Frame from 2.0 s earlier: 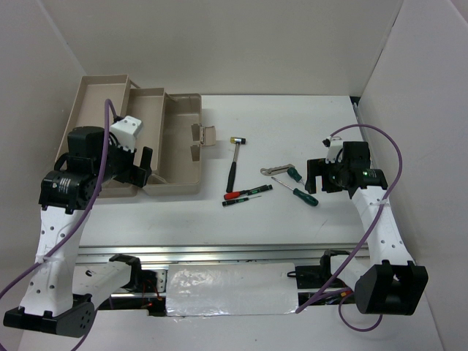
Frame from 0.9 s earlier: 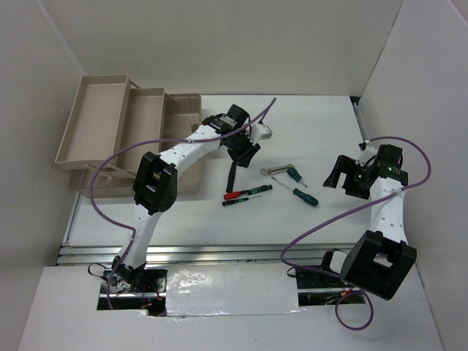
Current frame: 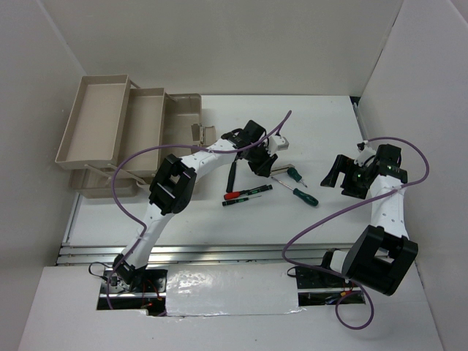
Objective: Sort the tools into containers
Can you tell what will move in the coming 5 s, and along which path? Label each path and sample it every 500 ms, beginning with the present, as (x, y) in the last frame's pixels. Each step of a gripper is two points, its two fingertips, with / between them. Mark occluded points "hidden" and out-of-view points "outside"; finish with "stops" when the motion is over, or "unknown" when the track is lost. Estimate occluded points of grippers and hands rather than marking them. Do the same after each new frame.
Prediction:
robot's left gripper: (267, 172)/(269, 176) (271, 172)/(273, 174) (271, 173)/(272, 175) (272, 173)/(272, 173) (268, 173)/(268, 173) (256, 157)/(268, 169) (265, 156)/(275, 167) (264, 165)/(271, 173) (266, 166)/(272, 173) (270, 168)/(273, 171) (267, 169)/(269, 171)

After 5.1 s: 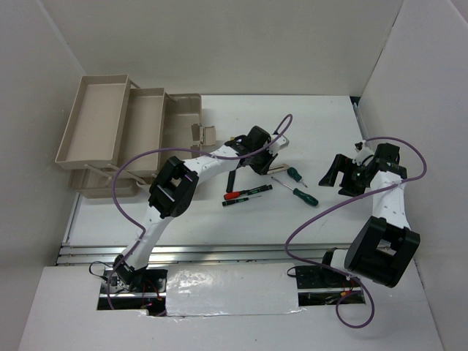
silver adjustable wrench: (273, 169) (258, 143) (213, 108) (112, 84) (89, 119) (96, 129) stops
robot's left gripper: (265, 168)/(266, 170) (258, 150)/(260, 152) (213, 106)/(216, 107) (96, 89)/(99, 89) (85, 126)/(88, 125) (82, 113)/(100, 112) (203, 131)/(213, 146) (220, 155)/(229, 173) (218, 153)/(229, 170) (212, 153)/(224, 168) (211, 155)/(223, 169)
robot's right gripper: (320, 183)/(338, 192) (320, 183)/(338, 192) (321, 181)/(339, 190) (320, 181)/(337, 189) (320, 180)/(337, 188) (319, 180)/(337, 188) (303, 191)/(324, 191) (301, 199)/(319, 194) (301, 203)/(313, 198) (295, 208)/(306, 201) (294, 204)/(301, 199)

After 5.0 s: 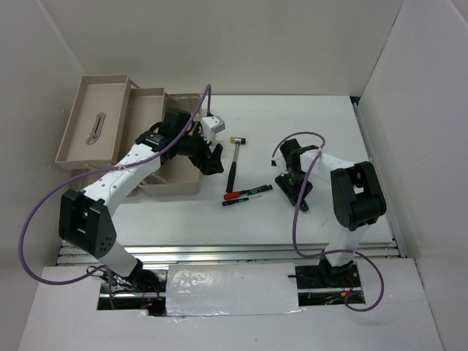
long green screwdriver: (294, 194) (281, 177) (235, 115) (173, 114) (146, 123) (132, 141) hidden hidden hidden hidden (122, 143)
stubby green screwdriver: hidden (296, 176) (296, 176) (296, 176) hidden (296, 176) (296, 176) (296, 176) (290, 171) (273, 158) (239, 143)
robot's left gripper: (211, 155)/(223, 169) (195, 148)/(208, 156) (161, 118)/(173, 121) (89, 110)/(114, 106) (86, 126)/(110, 119) (91, 125)/(114, 120) (146, 128)/(166, 134) (160, 132)/(181, 140) (165, 135)/(184, 142) (196, 153)/(210, 159) (217, 146)/(227, 148)
robot's right gripper: (293, 204)/(302, 199) (282, 187)/(287, 184) (236, 127)/(241, 125) (166, 131)/(171, 130) (140, 130)/(146, 130) (135, 131)/(153, 128) (277, 110)/(290, 105) (289, 172)/(302, 166) (291, 177)/(298, 174) (266, 147)/(272, 147) (232, 137)/(237, 139)

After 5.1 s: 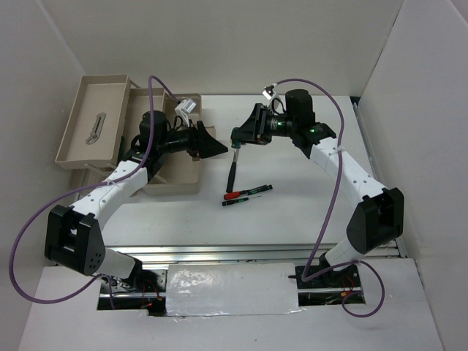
stubby green screwdriver: (235, 141) (233, 135) (232, 134) (197, 123) (141, 118) (139, 146) stops
robot's left gripper: (219, 145)/(228, 148) (229, 149)/(233, 151) (232, 150)/(232, 150) (203, 139)/(203, 139) (139, 132)/(139, 132) (140, 140)/(158, 140) (230, 177)/(235, 185) (236, 189)/(239, 195) (223, 201)/(227, 210) (223, 197)/(227, 207) (222, 205)/(226, 211)
robot's right gripper: (232, 136)/(237, 139) (231, 129)/(234, 133) (230, 127)/(233, 131) (239, 116)/(247, 126) (260, 124)/(273, 131) (263, 152)/(280, 153) (306, 164)/(324, 169) (307, 168)/(324, 173) stops

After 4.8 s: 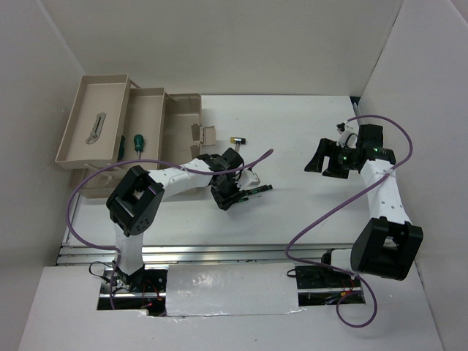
black-green precision screwdriver: (241, 200) (243, 201) (246, 205) (206, 127) hidden (155, 135) (155, 135) (155, 135) (155, 135) (155, 135) hidden
red-handled screwdriver: hidden hidden hidden (240, 194) (240, 194) (240, 194) hidden hidden hidden (241, 194) (228, 153)
robot's left gripper: (223, 201)/(227, 209) (226, 206)/(228, 211) (230, 210)/(232, 214) (215, 158)/(217, 161) (146, 139)/(150, 139) (158, 137)/(173, 141) (227, 182)/(233, 195) (229, 190)/(234, 202) (231, 195)/(234, 202) (231, 194)/(234, 201) (228, 191)/(231, 196)

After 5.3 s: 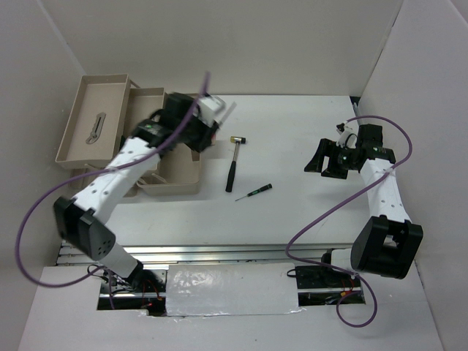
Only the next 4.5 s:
red-handled screwdriver: (219, 126) (151, 127) (147, 131) stops
black-green precision screwdriver: (255, 192) (255, 192) (255, 192) (255, 192) (255, 192) (255, 192) hidden hidden (150, 123) (154, 134)
robot's left gripper: (205, 139)/(210, 144) (146, 133)/(153, 133) (137, 136)/(160, 135) (237, 143)/(243, 149) (267, 183)/(272, 195) (262, 183)/(268, 195) (260, 187)/(262, 190) (164, 81)/(168, 82) (145, 116)/(150, 116) (134, 94)/(157, 95)
robot's right gripper: (306, 169)/(321, 174) (305, 170)/(320, 174) (305, 170)/(320, 174) (311, 168)/(326, 174) (324, 166)/(339, 175) (323, 166)/(338, 175) (323, 165)/(337, 175) (316, 166)/(331, 175) (304, 166)/(319, 172) (277, 157)/(292, 160)

